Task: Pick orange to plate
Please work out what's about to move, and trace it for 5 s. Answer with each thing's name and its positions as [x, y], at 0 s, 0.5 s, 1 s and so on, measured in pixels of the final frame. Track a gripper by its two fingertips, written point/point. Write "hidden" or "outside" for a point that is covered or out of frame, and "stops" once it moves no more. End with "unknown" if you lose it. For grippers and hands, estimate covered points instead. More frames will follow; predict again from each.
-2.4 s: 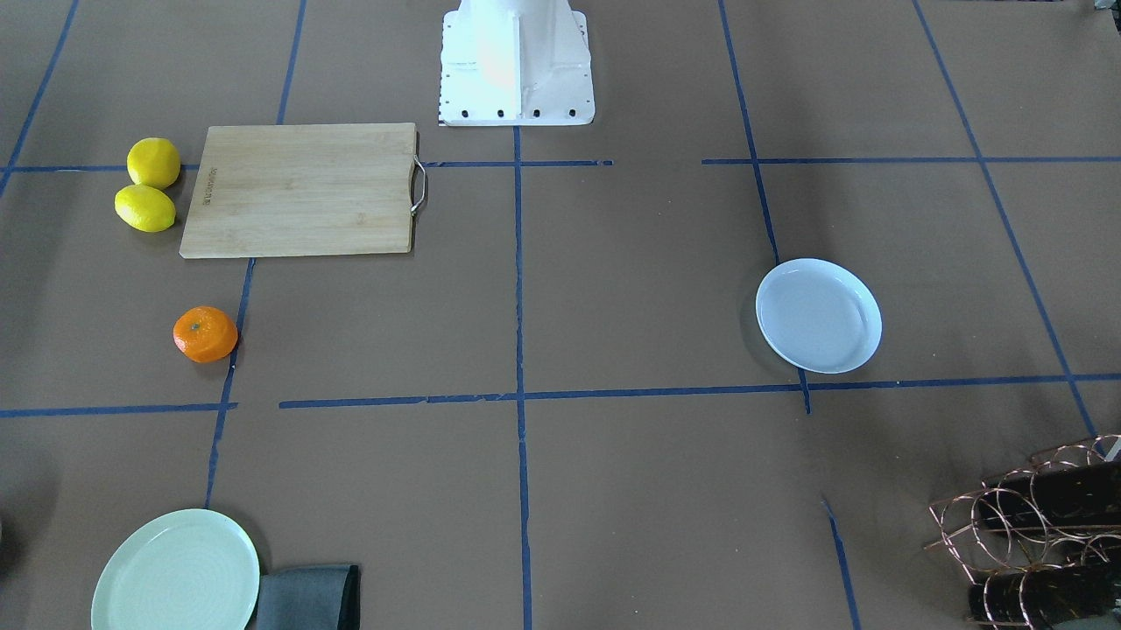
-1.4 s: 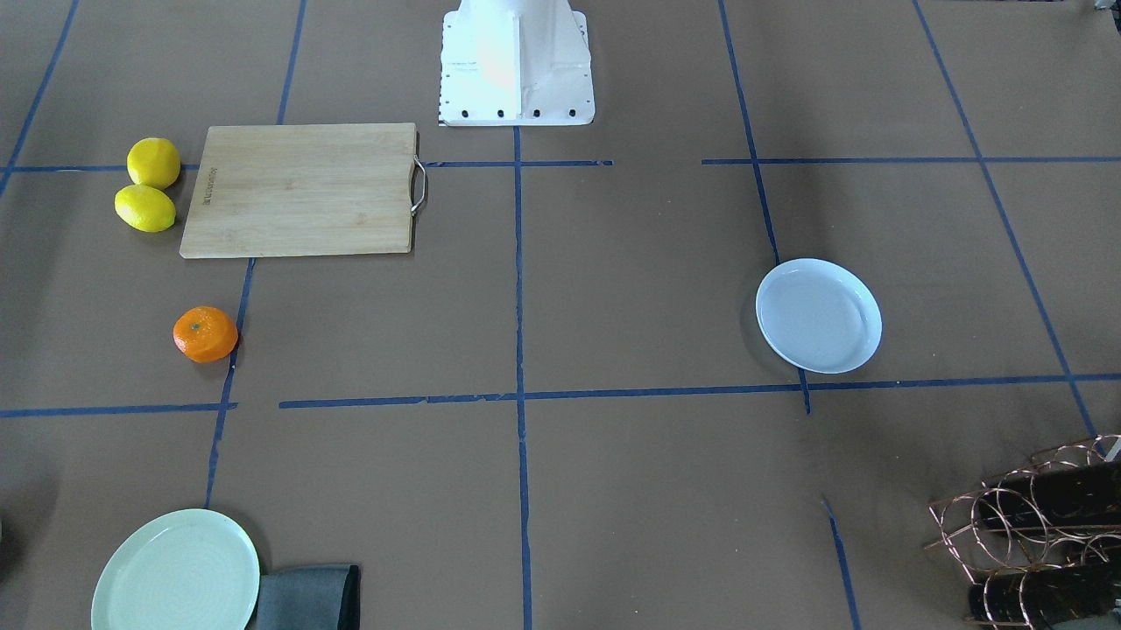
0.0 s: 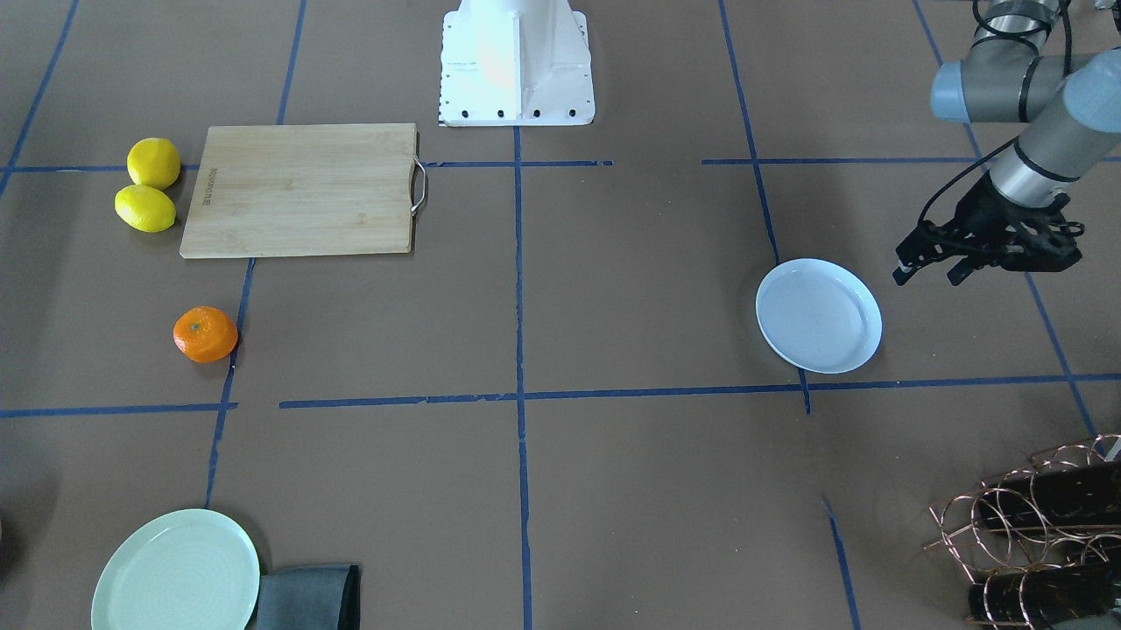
light blue plate: [818, 315] [818, 315] [818, 315] [818, 315] [809, 305] [749, 312] [677, 324] [576, 334] [545, 330] [517, 326] [518, 329]
robot's left gripper: [951, 282]/[900, 280] [911, 299]/[862, 300] [895, 302]/[849, 304] [875, 306]/[858, 307] [865, 302]/[863, 303] [881, 302]/[879, 302] [774, 312]/[772, 312] [638, 311]/[636, 311] [576, 298]/[574, 298] [571, 303]/[570, 304] [599, 308]/[570, 316]
robot's right gripper: outside outside outside outside outside outside outside outside [7, 263]/outside [30, 266]/outside [51, 269]/outside

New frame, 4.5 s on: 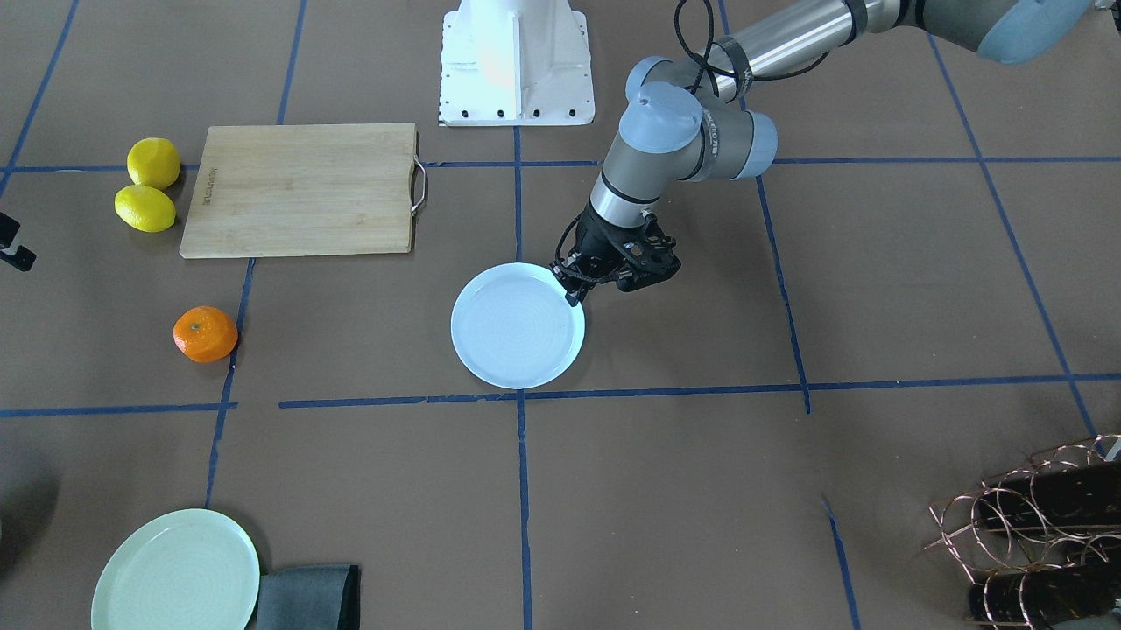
orange: [205, 334] [205, 334] [205, 334] [205, 334] [205, 334] [206, 334] [211, 331] [216, 329] [258, 324] [343, 317] [428, 310]
robot's left gripper: [571, 303]/[570, 303] [597, 308]/[570, 315] [659, 301]/[605, 313] [731, 284]/[669, 295] [801, 284]/[736, 298] [825, 286]/[759, 303] [828, 286]/[763, 303] [829, 284]/[764, 301] [899, 283]/[825, 298] [1046, 278]/[959, 280] outside/[1090, 239]
robot's right gripper: [29, 266]/outside [49, 269]/outside [110, 283]/[38, 288] [210, 303]/[138, 310] [226, 317]/[156, 323] [231, 326]/[163, 331] [239, 334]/[172, 339] [236, 338]/[184, 342] [257, 315]/[202, 324] [325, 297]/[270, 310] [451, 296]/[398, 306]

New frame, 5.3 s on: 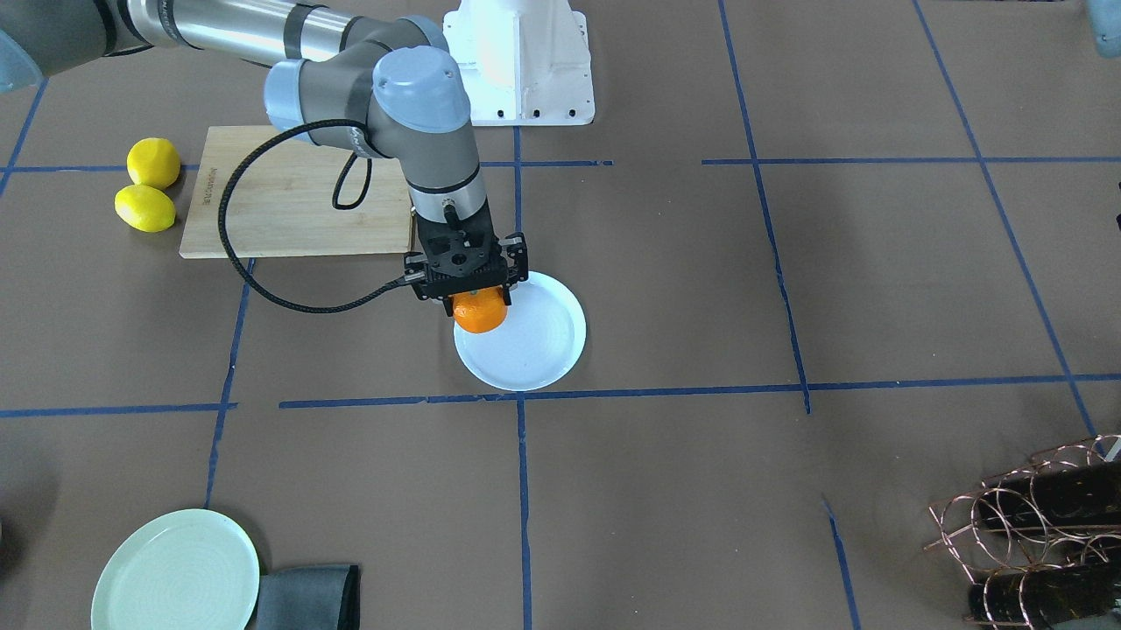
orange: [480, 306] [508, 322] [515, 326] stops
robot's right gripper: [502, 310]/[451, 319] [532, 327]/[483, 335] [545, 329]/[491, 339] [525, 313]/[457, 323] [323, 279]/[238, 295] [62, 268]/outside outside outside outside stops

